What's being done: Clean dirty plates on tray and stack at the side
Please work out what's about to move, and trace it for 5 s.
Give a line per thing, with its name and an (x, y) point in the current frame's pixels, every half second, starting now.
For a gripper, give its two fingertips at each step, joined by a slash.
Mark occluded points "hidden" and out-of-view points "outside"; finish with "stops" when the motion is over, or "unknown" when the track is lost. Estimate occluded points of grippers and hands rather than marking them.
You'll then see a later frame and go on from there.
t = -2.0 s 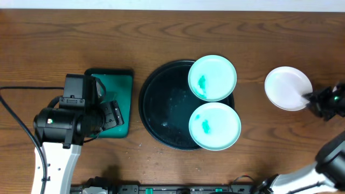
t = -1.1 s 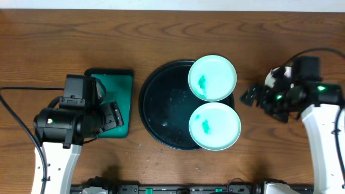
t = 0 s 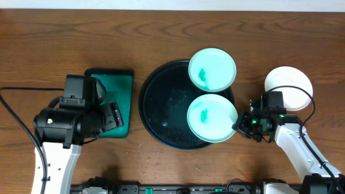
mint green plate: (212, 118) (204, 121) (195, 117) (186, 113) (184, 114) (186, 118) (187, 121) stops
green sponge: (108, 107) (108, 107) (108, 107) (108, 107) (108, 107) (108, 107) (108, 107) (108, 107) (108, 107) (108, 107) (105, 89)
robot's left gripper: (96, 125)/(119, 116) (96, 125)/(119, 116) (96, 125)/(119, 116) (100, 121)/(107, 119) (103, 111)/(117, 106) (101, 106)/(114, 101) (100, 108)/(111, 104) (104, 107)/(114, 103) (106, 106)/(112, 103) (109, 106)/(110, 105) (108, 93)/(110, 93)
robot's right gripper: (233, 127)/(233, 127) (222, 126)/(222, 126) (210, 120)/(210, 120) (204, 117)/(204, 117) (205, 118)/(205, 118) (210, 120)/(210, 120) (211, 120)/(211, 120) (211, 121)/(211, 121) (212, 123)/(212, 123) stops

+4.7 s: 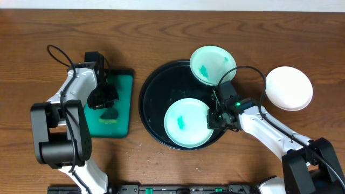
green sponge: (108, 107) (103, 81) (96, 67) (110, 98) (113, 105) (108, 101) (107, 100) (116, 104) (144, 106) (160, 110) (167, 109)
robot's left gripper: (109, 106)/(110, 105) (105, 84)/(107, 84) (95, 76)/(97, 76) (109, 101)/(111, 101) (113, 106)/(114, 106) (102, 96)/(103, 95) (102, 95)/(103, 95) (111, 102)/(112, 102) (142, 102)/(143, 102) (160, 107)/(162, 107) (167, 106)/(168, 106)

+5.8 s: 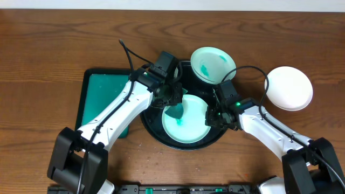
mint green plate: (187, 119) (187, 119) (187, 119) (182, 115) (171, 106) (165, 102) (167, 104) (173, 111) (172, 111) stops
mint green plate: (213, 65) (213, 65) (213, 65) (220, 71) (237, 83) (244, 88) (242, 86) (240, 78) stops
round black tray: (186, 105) (186, 105) (186, 105) (185, 102) (184, 98) (184, 96) stops
green sponge: (176, 105) (183, 111) (195, 118) (189, 119) (171, 115) (163, 114) (167, 115) (178, 119) (170, 117) (164, 114) (165, 113)
robot's left gripper: (176, 100)/(177, 100) (176, 111)/(177, 111) (199, 114)/(200, 114) (196, 129)/(197, 128) (175, 118)/(176, 118) (166, 112)/(168, 112) (170, 114)/(171, 114) (183, 118)/(184, 117) (166, 113)/(167, 113) (162, 111)/(164, 111) (163, 110)/(164, 110)
robot's right gripper: (210, 121)/(210, 121) (210, 121)/(210, 121) (211, 121)/(211, 121) (209, 123)/(209, 123) (207, 122)/(207, 122) (208, 121)/(208, 121) (204, 117)/(208, 117) (199, 111)/(208, 113) (196, 109)/(206, 111) (191, 109)/(198, 111) (193, 112)/(193, 112)

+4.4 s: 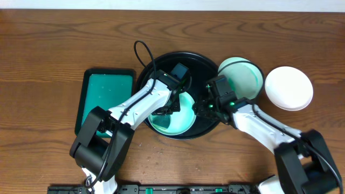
green sponge: (164, 114) (164, 114) (172, 112) (163, 107) (156, 107) (166, 110) (181, 113) (171, 99) (133, 91) (110, 92) (110, 99)
robot's left gripper: (163, 111)/(164, 111) (163, 110)/(164, 110) (173, 108)/(175, 108) (167, 106)/(168, 106) (148, 106)/(150, 106) (173, 113)/(174, 113) (183, 108)/(184, 108) (173, 99)/(175, 99) (125, 82)/(126, 81) (104, 93)/(105, 92) (102, 101)/(119, 92)
robot's right gripper: (193, 108)/(201, 110) (192, 112)/(192, 112) (193, 112)/(193, 112) (193, 113)/(193, 113) (191, 114)/(191, 114) (193, 115)/(193, 115) stops

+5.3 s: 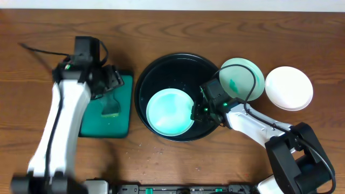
mint green plate: (170, 112) (188, 114) (200, 115) (188, 116) (184, 88) (191, 83) (198, 80) (199, 74) (200, 68) stops
robot's left gripper: (98, 89)/(118, 79) (92, 110)/(116, 101) (92, 120)/(115, 110) (92, 123)/(115, 113) stops
robot's right gripper: (193, 115)/(193, 115) (193, 113)/(193, 113) (230, 128)/(230, 128) (212, 123)/(212, 123) (209, 90)/(209, 90) (216, 78)/(216, 78) (221, 71)/(221, 71) (207, 64)/(207, 64) (206, 57)/(206, 57) (203, 55)/(203, 55) (203, 57)/(203, 57)

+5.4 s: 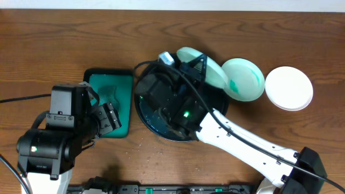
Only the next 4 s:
mint green plate: (203, 68) (203, 72) (181, 100) (198, 80) (253, 52) (310, 80) (303, 93) (296, 91) (288, 88)
robot's right gripper: (205, 56)/(205, 56) (206, 60)/(206, 60) (198, 86)/(198, 86) (202, 71)/(202, 71) (278, 70)/(278, 70) (326, 100)/(326, 100) (321, 110)/(321, 110) (304, 102)/(308, 109) (291, 86)/(299, 94)

